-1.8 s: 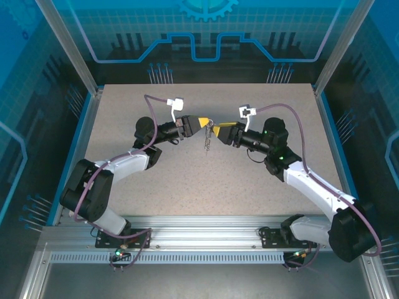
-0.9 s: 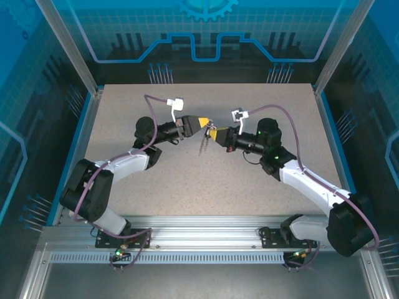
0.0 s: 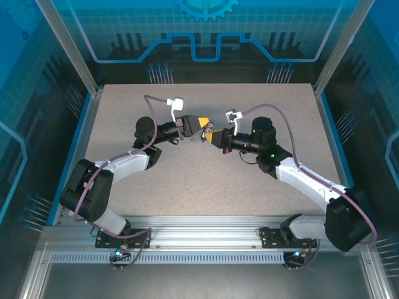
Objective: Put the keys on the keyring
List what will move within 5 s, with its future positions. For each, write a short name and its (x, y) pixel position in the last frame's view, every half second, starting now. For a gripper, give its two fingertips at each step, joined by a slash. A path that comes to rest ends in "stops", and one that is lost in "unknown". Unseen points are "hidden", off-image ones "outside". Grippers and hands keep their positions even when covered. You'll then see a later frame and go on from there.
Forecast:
keyring with metal holder plate: (200, 133) (205, 138) (206, 131) (208, 134) (209, 134) (210, 134) (209, 134) (209, 134) (210, 134) (208, 137) (207, 138)
black-headed key: (204, 135) (209, 133) (211, 130) (213, 129) (214, 129) (214, 129) (213, 129) (213, 129) (213, 129) (212, 131) (212, 133)
robot's right gripper: (207, 135)/(207, 135) (210, 136)/(213, 134) (226, 125)/(231, 124) (214, 115)/(218, 115) (213, 114)/(216, 114) (212, 116)/(215, 116) (212, 117)/(213, 117) (212, 117)/(212, 117) (214, 117)/(214, 117) (213, 118)/(213, 118) (211, 122)/(211, 122)

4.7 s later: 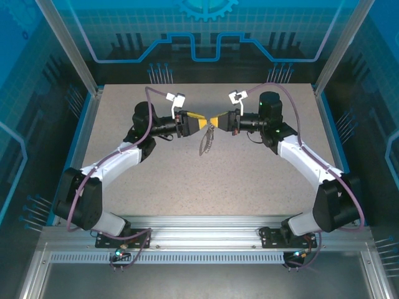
robot's right gripper: (212, 121)/(212, 120) (211, 122)/(211, 122) (211, 122)/(211, 122) (211, 122)/(211, 122) (210, 122)/(211, 122) (214, 121)/(215, 120) (222, 127)/(225, 126) (215, 125)/(218, 123) (212, 125)/(212, 125) stops

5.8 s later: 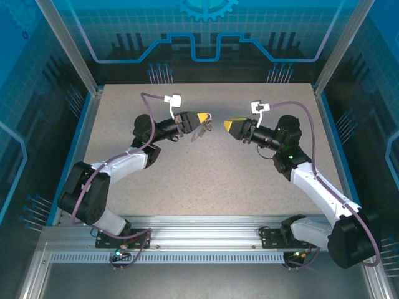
keyring with metal holder plate: (201, 128) (207, 134) (209, 135) (207, 132) (207, 128) (211, 133) stops
robot's left gripper: (207, 115)/(207, 115) (207, 116)/(207, 116) (207, 115)/(207, 115) (207, 115)/(207, 115) (198, 111)/(200, 113) (201, 114)/(204, 118) (203, 116)/(205, 119) (207, 119)/(208, 121) stops
robot's right gripper: (225, 123)/(228, 121) (213, 116)/(216, 115) (211, 116)/(212, 116) (211, 115)/(211, 115) (216, 111)/(216, 110) (213, 117)/(213, 117) (213, 119)/(213, 119) (212, 119)/(212, 119) (211, 120)/(211, 119) (211, 119)/(211, 119) (225, 130)/(229, 128)

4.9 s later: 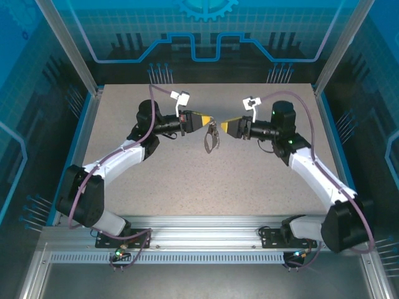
keyring with metal holder plate: (212, 136) (208, 134) (207, 133) (207, 132) (205, 130) (202, 129) (200, 127) (200, 126) (201, 126) (204, 130) (212, 133)
black-headed key: (213, 130) (213, 128) (213, 126) (212, 125) (210, 126) (208, 126) (204, 127) (202, 127) (203, 127) (209, 127) (213, 128)
robot's right gripper: (222, 125)/(226, 123) (215, 138)/(222, 135) (213, 133)/(221, 130) (210, 128)/(214, 126) (208, 131)/(208, 131) (205, 131)/(206, 131) (204, 129)/(204, 129) (199, 129)/(200, 129) (199, 129)/(200, 128) (219, 135)/(224, 132) (222, 119)/(226, 117)

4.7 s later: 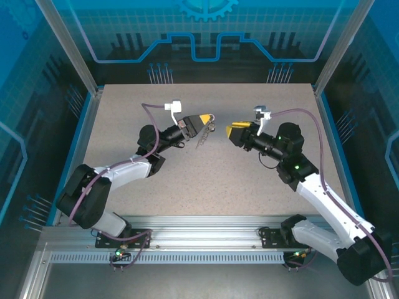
keyring with metal holder plate: (205, 131) (216, 135) (214, 135) (213, 129) (205, 134) (207, 137) (213, 139) (211, 139) (208, 139) (210, 137) (211, 134)
robot's left gripper: (209, 116)/(209, 116) (209, 116)/(209, 116) (209, 116)/(209, 116) (204, 114)/(205, 115) (198, 111)/(200, 115) (201, 119)/(203, 124) (202, 121)/(203, 126) (206, 123)/(208, 128) (209, 126)/(209, 127) (209, 124)/(209, 124) (208, 120)/(208, 120)
robot's right gripper: (227, 128)/(233, 125) (220, 115)/(223, 114) (212, 116)/(214, 115) (215, 111)/(216, 111) (212, 115)/(213, 114) (211, 122)/(211, 121) (210, 123)/(210, 122) (210, 123)/(210, 123) (210, 123)/(210, 123) (215, 122)/(218, 118) (221, 140)/(228, 136)

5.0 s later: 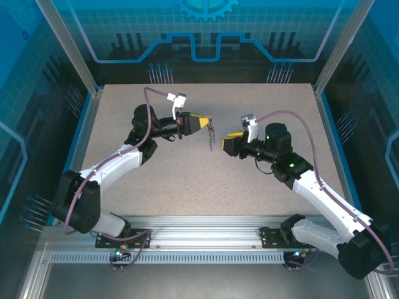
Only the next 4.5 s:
black-headed key: (212, 130) (212, 130) (211, 128) (213, 126) (214, 124) (213, 122) (214, 121) (215, 120) (216, 119) (218, 119)
robot's right gripper: (222, 140)/(228, 136) (212, 139)/(221, 134) (207, 133)/(216, 128) (210, 130)/(213, 128) (214, 130)/(214, 130) (211, 129)/(212, 128) (216, 123)/(217, 122) stops

